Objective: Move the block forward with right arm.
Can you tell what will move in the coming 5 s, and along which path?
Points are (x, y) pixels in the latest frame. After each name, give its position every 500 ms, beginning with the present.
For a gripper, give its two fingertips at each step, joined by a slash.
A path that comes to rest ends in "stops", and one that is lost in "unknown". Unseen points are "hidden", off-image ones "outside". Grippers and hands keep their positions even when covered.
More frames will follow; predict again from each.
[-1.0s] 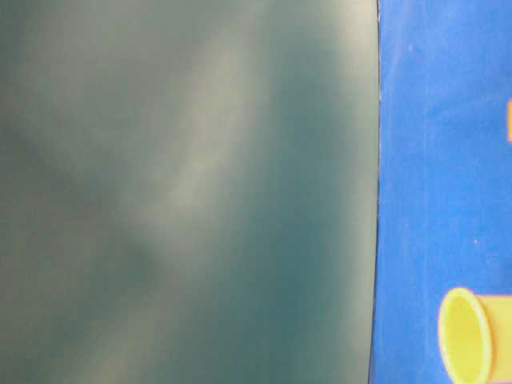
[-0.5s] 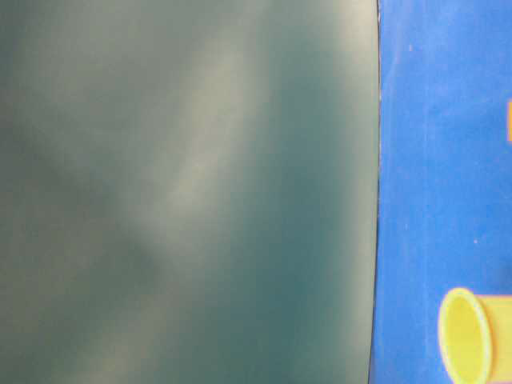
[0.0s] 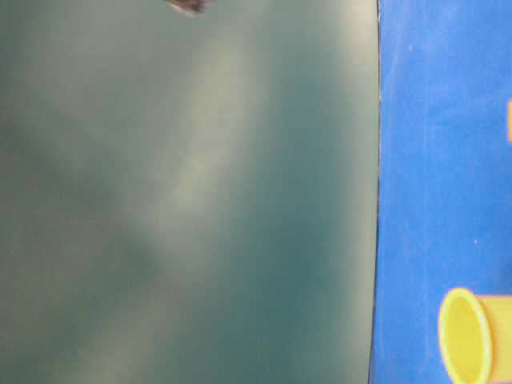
orange block: (510, 121) (510, 121) (510, 121) (510, 121) (510, 121) (510, 121) (506, 119) (459, 102) (335, 73) (229, 61) (215, 18)
black robot gripper: (201, 9)/(196, 13) (286, 59)/(281, 70) (423, 85)/(397, 98) (496, 111)/(460, 125) (509, 120)/(499, 133) (510, 116)/(510, 128) (510, 110)/(508, 119) (485, 93)/(467, 104) (356, 63)/(343, 75) (248, 49)/(236, 66) (237, 2)/(228, 21)

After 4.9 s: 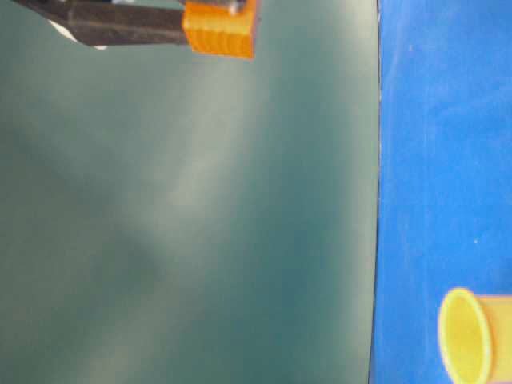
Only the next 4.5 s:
orange block: (222, 20) (184, 8) hidden hidden hidden hidden hidden hidden hidden hidden
black robot gripper: (242, 2)/(226, 26) (220, 0)/(240, 0) outside outside outside outside outside outside outside outside

